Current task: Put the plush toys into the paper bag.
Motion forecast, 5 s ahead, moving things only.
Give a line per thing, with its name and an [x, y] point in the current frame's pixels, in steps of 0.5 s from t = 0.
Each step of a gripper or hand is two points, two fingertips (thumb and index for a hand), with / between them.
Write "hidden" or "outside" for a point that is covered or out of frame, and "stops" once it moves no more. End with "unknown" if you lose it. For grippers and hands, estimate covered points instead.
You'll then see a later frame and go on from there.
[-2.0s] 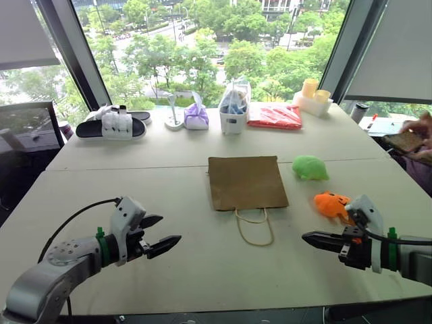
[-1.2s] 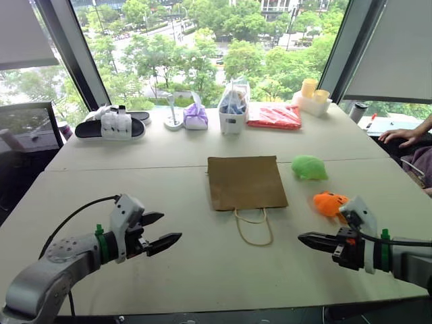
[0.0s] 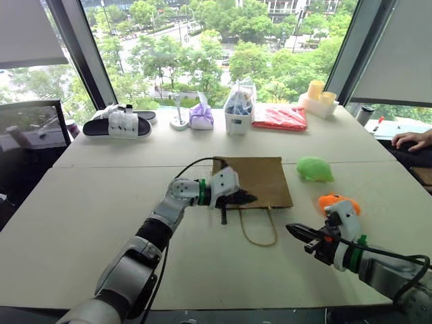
orange plush toy: [339, 207] [334, 206] [328, 203] [329, 203] [330, 204] [331, 204] [329, 203] [326, 202] [287, 195] [254, 187] [245, 185]
green plush toy: [315, 170] [309, 167] [303, 166] stops
left gripper: [255, 196]/[258, 199] [254, 157]/[256, 159] [267, 149]/[268, 151] [267, 145]/[269, 147] [264, 142]/[266, 144] [263, 140]/[265, 142] [263, 142]/[265, 145] [263, 144]/[265, 147] [265, 140]/[267, 143] [269, 136]/[270, 138] [261, 133]/[263, 135]
right gripper: [286, 226]/[288, 225] [258, 196]/[261, 194] [236, 186]/[239, 183] [240, 188]/[243, 185] [246, 191]/[249, 189] [259, 187]/[271, 181] [285, 194]/[295, 188] [310, 200]/[319, 194] [278, 195]/[283, 191] [253, 183]/[262, 178] [282, 161]/[301, 157]
human hand on the left: [410, 150]/[392, 144] [400, 157]/[383, 151] [387, 155]/[381, 156] [389, 156]/[382, 156] [392, 157]/[384, 156] [394, 159]/[385, 156] [393, 158]/[385, 157] [393, 158]/[386, 157] [391, 158]/[384, 156] [391, 158]/[385, 157] [388, 157]/[381, 156]
human hand on the right: outside [416, 179]/[419, 186] [411, 181]/[420, 191] [411, 180]/[420, 191] [411, 180]/[420, 190] [413, 182]/[421, 191] stops

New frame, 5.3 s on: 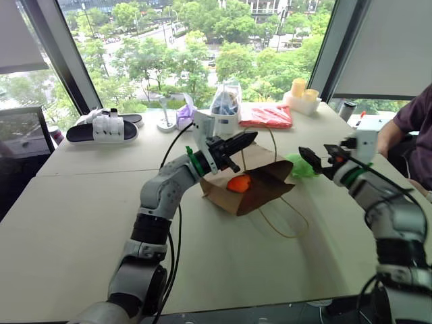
brown paper bag: [248, 180] [249, 176] [250, 174] [250, 177] [249, 177] [250, 177] [254, 175] [258, 171] [265, 168] [258, 174] [251, 179]
green plush toy: [302, 166] [305, 166] [331, 161] [286, 172] [266, 176] [265, 174] [268, 172] [272, 168] [271, 163] hidden hidden
left gripper: [257, 132]/[258, 133] [253, 130]/[254, 132] [252, 128]/[254, 130] [261, 127]/[262, 128] [255, 118]/[257, 119] [252, 114]/[253, 115] [251, 110]/[252, 111] [247, 102]/[249, 103] [243, 92]/[245, 94] [227, 111]/[236, 113] [212, 129]/[227, 132]
right gripper: [299, 147]/[324, 144] [294, 160]/[306, 156] [326, 161]/[331, 159] [283, 171]/[287, 169] [261, 180]/[271, 171] [289, 194]/[297, 189] [313, 189]/[316, 189] [316, 167]/[318, 166] [323, 134]/[325, 133] [303, 158]/[307, 157] [284, 182]/[288, 180]
human hand on the left: [386, 156]/[379, 156] [390, 157]/[383, 156] [394, 157]/[387, 155] [391, 157]/[384, 156] [390, 157]/[383, 156] [391, 157]/[382, 151] [391, 156]/[382, 150] [391, 156]/[383, 152] [391, 156]/[385, 154] [393, 158]/[386, 156] [395, 160]/[388, 158]
human hand on the right: [411, 181]/[422, 192] [413, 181]/[423, 192] [416, 182]/[425, 192] [414, 182]/[423, 192] [414, 182]/[423, 192] [412, 179]/[420, 188] outside outside outside outside [423, 189]/[429, 196]

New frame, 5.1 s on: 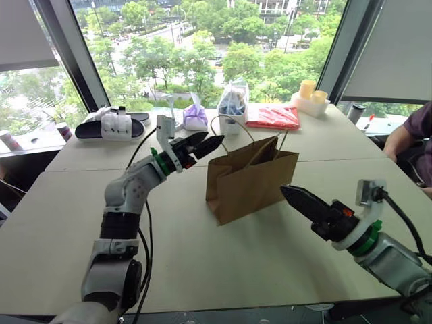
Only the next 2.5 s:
brown paper bag: [250, 180] [248, 180] [248, 180] [249, 181] [256, 185] [259, 190]
left gripper: [209, 132]/[225, 136] [193, 154]/[208, 161] [210, 168]/[226, 184] [226, 173]/[230, 175] [230, 168]/[234, 170] [230, 169]/[234, 171]
right gripper: [280, 187]/[284, 185] [237, 190]/[243, 187] [227, 188]/[232, 185] [227, 206]/[230, 203] [238, 250]/[240, 248] [246, 263]/[248, 261]

